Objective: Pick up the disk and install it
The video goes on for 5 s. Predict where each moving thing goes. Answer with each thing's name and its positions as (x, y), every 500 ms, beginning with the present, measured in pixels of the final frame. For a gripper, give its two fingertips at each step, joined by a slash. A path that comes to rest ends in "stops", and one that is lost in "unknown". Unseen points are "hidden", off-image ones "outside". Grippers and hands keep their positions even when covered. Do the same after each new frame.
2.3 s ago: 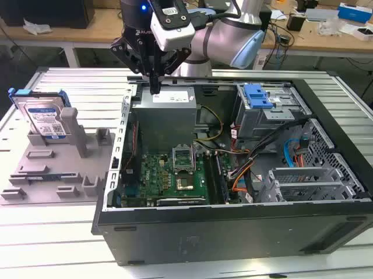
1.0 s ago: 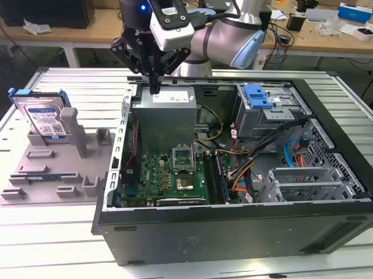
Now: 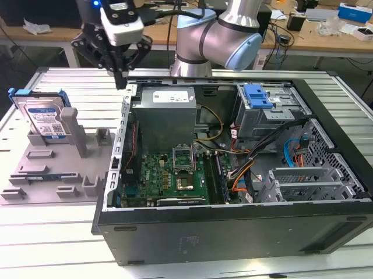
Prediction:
gripper: (121, 86)/(121, 86) (109, 85)/(109, 85) (90, 82)/(89, 82) (78, 80)/(78, 80) (68, 78)/(67, 78) (57, 77)/(57, 77) (49, 76)/(48, 76) (45, 76)/(45, 75) stops

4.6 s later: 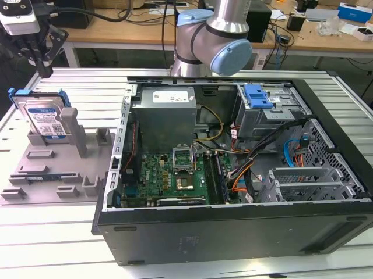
gripper: (45, 76)/(45, 75) (45, 76)/(45, 75) (45, 76)/(44, 76) (44, 76)/(44, 76) (43, 77)/(43, 77) (47, 78)/(42, 79) (56, 77)/(34, 84) (58, 77)/(37, 85) (58, 77)/(38, 86) stops

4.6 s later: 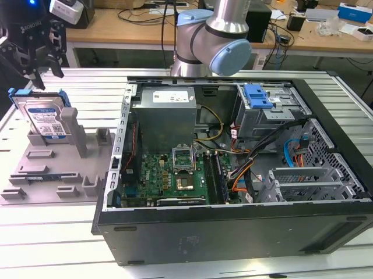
gripper: (57, 77)/(39, 87) (56, 77)/(41, 88) (54, 78)/(43, 90) (54, 78)/(43, 90) (56, 79)/(47, 91) (58, 77)/(50, 89) (55, 77)/(47, 88) (47, 78)/(40, 89) (37, 79)/(30, 91) (29, 81)/(21, 92) (28, 82)/(20, 94)

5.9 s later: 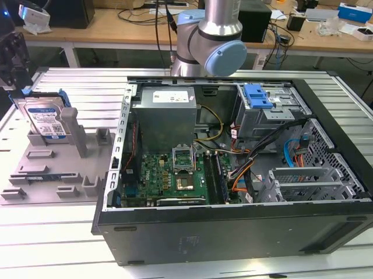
gripper: (26, 86)/(18, 98) (28, 88)/(20, 100) (30, 92)/(22, 103) (30, 93)/(23, 105) (31, 95)/(23, 107) (31, 97)/(24, 108) (31, 99)/(25, 108) (32, 100)/(26, 109) stops

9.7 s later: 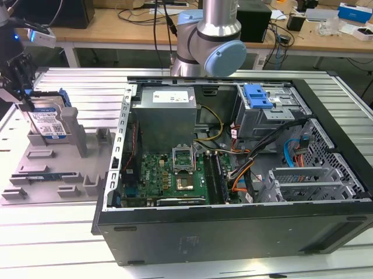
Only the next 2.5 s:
hard disk in blue caddy: (44, 117) (44, 117) (44, 115) (42, 111) (40, 105) (38, 99)
gripper: (32, 103)/(27, 111) (32, 103)/(28, 111) (32, 102)/(27, 110) (30, 99)/(25, 106) (26, 92)/(21, 99) (22, 83)/(16, 90)

